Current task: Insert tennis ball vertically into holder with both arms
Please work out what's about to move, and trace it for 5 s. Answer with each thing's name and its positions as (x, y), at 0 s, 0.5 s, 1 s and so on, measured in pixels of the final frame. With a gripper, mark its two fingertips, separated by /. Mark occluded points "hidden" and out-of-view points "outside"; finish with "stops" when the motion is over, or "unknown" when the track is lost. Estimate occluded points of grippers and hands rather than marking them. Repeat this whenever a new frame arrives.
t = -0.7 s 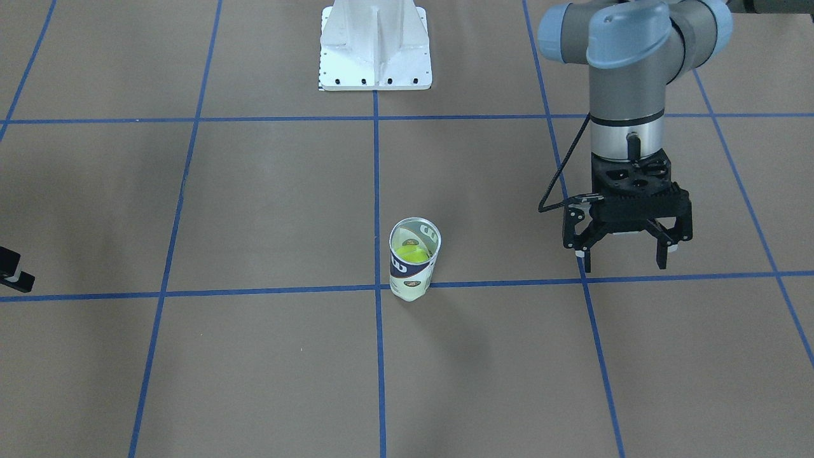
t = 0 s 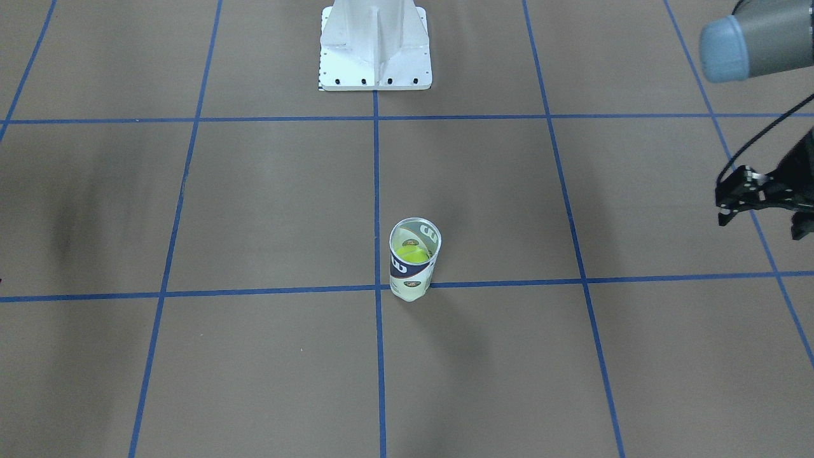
robot's left gripper: (784, 235)/(717, 222) outside/(803, 210) outside outside outside outside stops

